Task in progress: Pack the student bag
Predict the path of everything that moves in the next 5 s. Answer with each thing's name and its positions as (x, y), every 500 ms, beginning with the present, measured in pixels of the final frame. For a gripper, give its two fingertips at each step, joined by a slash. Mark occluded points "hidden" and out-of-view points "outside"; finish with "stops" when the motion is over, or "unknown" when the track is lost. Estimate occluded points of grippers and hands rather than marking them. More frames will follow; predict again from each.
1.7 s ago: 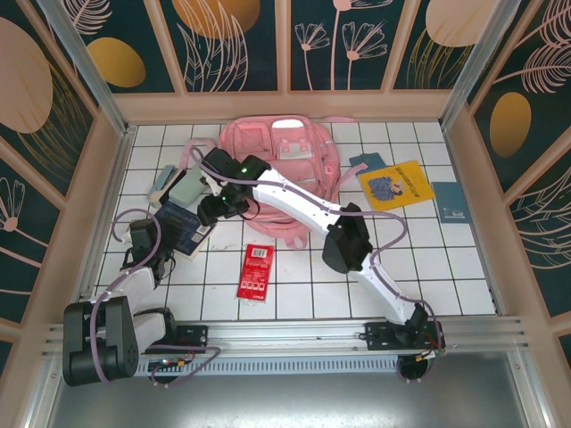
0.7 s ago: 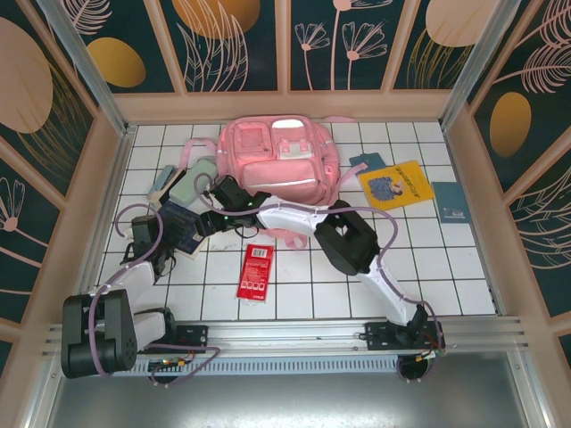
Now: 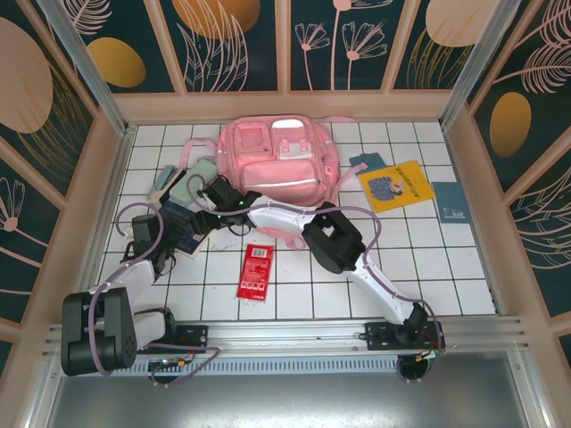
navy blue book: (183, 229) (183, 229) (184, 229) (188, 230) (212, 216) (277, 189) (349, 188) (362, 193) (364, 198) (343, 197) (316, 197)
robot's left gripper: (165, 246)/(178, 226) (166, 245)/(179, 226) (166, 245)/(179, 225) (165, 245)/(179, 224) (161, 226)/(173, 207) (198, 202)/(213, 190) (272, 193)/(289, 194) (294, 206)/(309, 214) (306, 206)/(307, 207) (300, 177)/(301, 177) (304, 172)/(305, 173)
robot's right gripper: (196, 226)/(214, 219) (195, 229)/(211, 222) (190, 239)/(200, 236) (193, 238)/(195, 238) (211, 228)/(213, 228) (285, 206)/(287, 206) (350, 206)/(351, 207) (364, 214)/(365, 215) (363, 215)/(364, 216) (355, 223)/(356, 224) (323, 229)/(323, 230)

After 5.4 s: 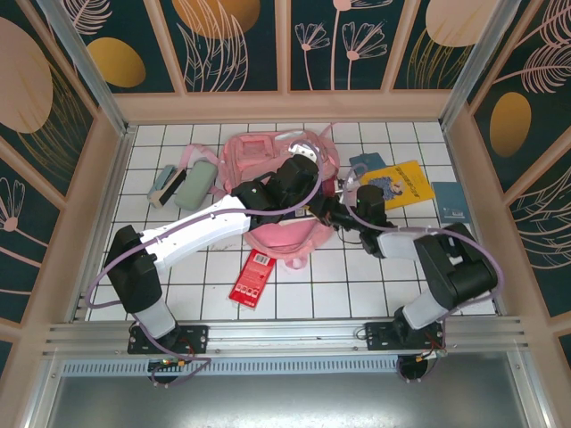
navy blue book: (294, 196) hidden hidden (282, 198) (281, 201) hidden hidden hidden hidden hidden hidden
yellow picture book: (395, 186) (395, 186) (395, 186) (395, 186) (395, 186) (395, 186) (395, 186) (395, 186) (383, 194) (367, 204) (365, 209)
robot's left gripper: (308, 175)/(309, 176) (309, 176)/(310, 176) (304, 176)/(305, 176) (300, 183)/(301, 183) (294, 186)/(307, 190) (310, 175)/(333, 181) (308, 195)/(333, 202) (308, 196)/(333, 203) (305, 200)/(330, 207) (312, 198)/(335, 205) (344, 179)/(365, 187)
robot's right gripper: (305, 204)/(306, 205) (292, 193)/(293, 195) (289, 191)/(298, 201) (305, 200)/(319, 209) (354, 190)/(367, 200) (388, 191)/(401, 204) (419, 171)/(429, 187) (420, 156)/(431, 171) (399, 157)/(412, 170) (380, 182)/(394, 194) (382, 195)/(397, 209)

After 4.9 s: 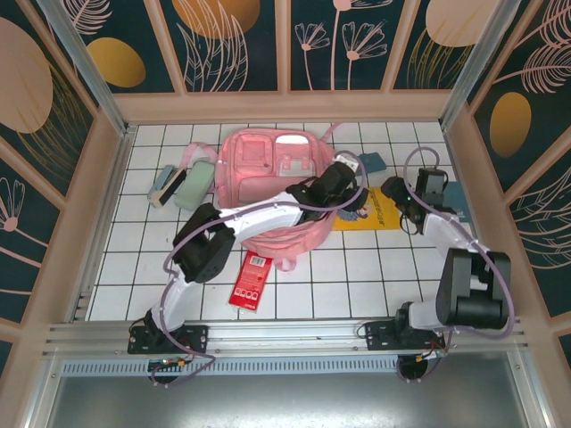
yellow picture book: (365, 209) (365, 209) (365, 209) (366, 201) (366, 201) (368, 203) (370, 201) (372, 203) (380, 211) (382, 211) (377, 207)
robot's left gripper: (339, 183)/(360, 191) (348, 172)/(363, 177) (352, 179)/(366, 183) (351, 179)/(365, 183) (344, 178)/(357, 182) (347, 187)/(357, 190) (347, 189)/(356, 191) (347, 193)/(357, 195) (358, 206)/(368, 209) (358, 207)/(366, 209) (354, 203)/(361, 205)
robot's right gripper: (387, 186)/(403, 200) (367, 226)/(380, 239) (371, 220)/(380, 233) (382, 199)/(390, 210) (383, 199)/(391, 210) (378, 206)/(387, 217) (379, 200)/(385, 212) (374, 197)/(382, 210) (385, 203)/(396, 217) (392, 215)/(403, 228) (385, 209)/(394, 222)

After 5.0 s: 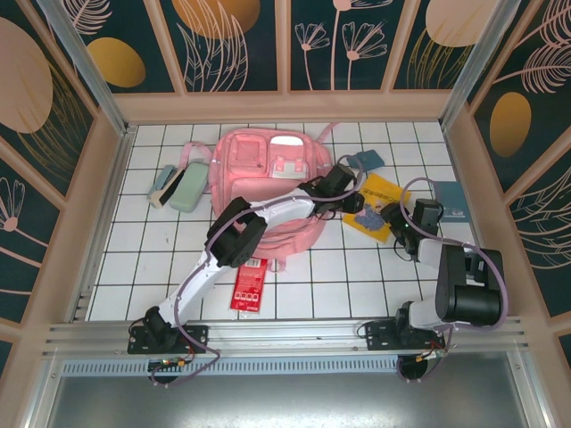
yellow picture book: (377, 207) (378, 198) (381, 204) (385, 199) (388, 191) (380, 193) (373, 195) (371, 195) (361, 199) stops
robot's left gripper: (354, 203)/(361, 204) (356, 202)/(363, 203) (356, 204)/(363, 205) (356, 202)/(371, 206) (328, 174)/(347, 179) (282, 213)/(293, 217) (288, 224)/(300, 232) (292, 228)/(292, 228) (292, 201)/(294, 202) (290, 226)/(301, 234) (290, 226)/(298, 232)
robot's right gripper: (385, 209)/(394, 222) (373, 193)/(379, 204) (376, 208)/(381, 217) (386, 208)/(388, 211) (382, 198)/(384, 200) (373, 204)/(375, 206) (371, 208)/(373, 209) (371, 208)/(372, 209) (363, 211)/(365, 213) stops

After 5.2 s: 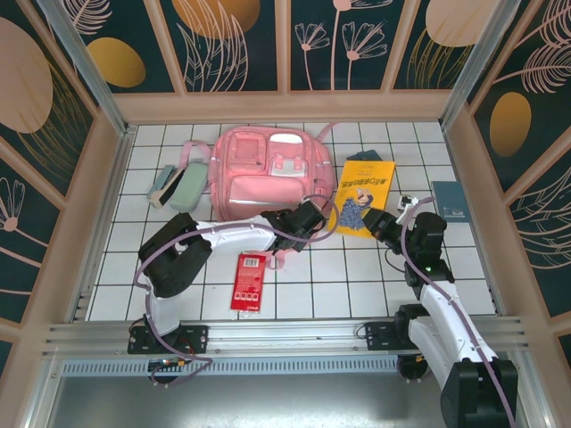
yellow picture book: (361, 199) (361, 199) (361, 201) (361, 202) (356, 205) (342, 214) (304, 229) (287, 209) hidden hidden hidden
robot's left gripper: (293, 228)/(293, 228) (291, 215)/(292, 216) (291, 224)/(302, 232) (292, 223)/(302, 230) (294, 217)/(295, 217) (290, 199)/(291, 199) (293, 185)/(293, 185) stops
robot's right gripper: (363, 211)/(365, 213) (363, 211)/(365, 213) (363, 213)/(364, 215) (363, 213)/(364, 215) (362, 215)/(364, 216) (347, 226)/(348, 228) (313, 239)/(315, 241) (293, 207)/(295, 209) (276, 188)/(281, 194) (289, 194)/(300, 203) (327, 198)/(340, 205)

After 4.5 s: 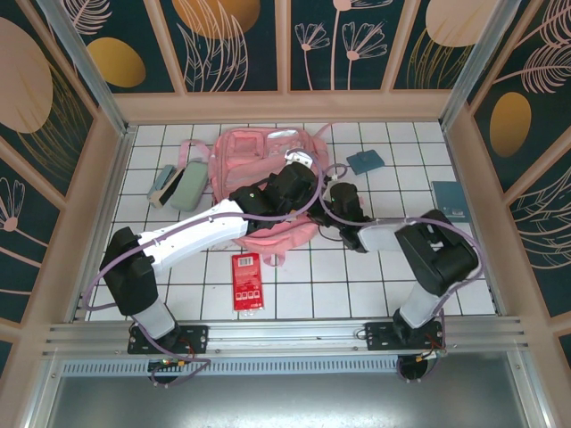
teal notebook: (451, 202) (451, 202) (451, 202) (451, 202) (451, 202) (448, 200) (433, 194) (423, 195) (413, 197) stops
robot's left gripper: (295, 180)/(296, 181) (296, 185)/(297, 185) (298, 194)/(299, 194) (301, 204)/(302, 204) stops
robot's right gripper: (290, 194)/(300, 203) (328, 197)/(342, 205) (392, 197)/(406, 211) (433, 176)/(449, 198) (448, 180)/(464, 204) (447, 182)/(463, 205) (418, 178)/(436, 199) (404, 186)/(426, 206) (408, 184)/(430, 203) (404, 186)/(426, 204) (398, 184)/(421, 201)

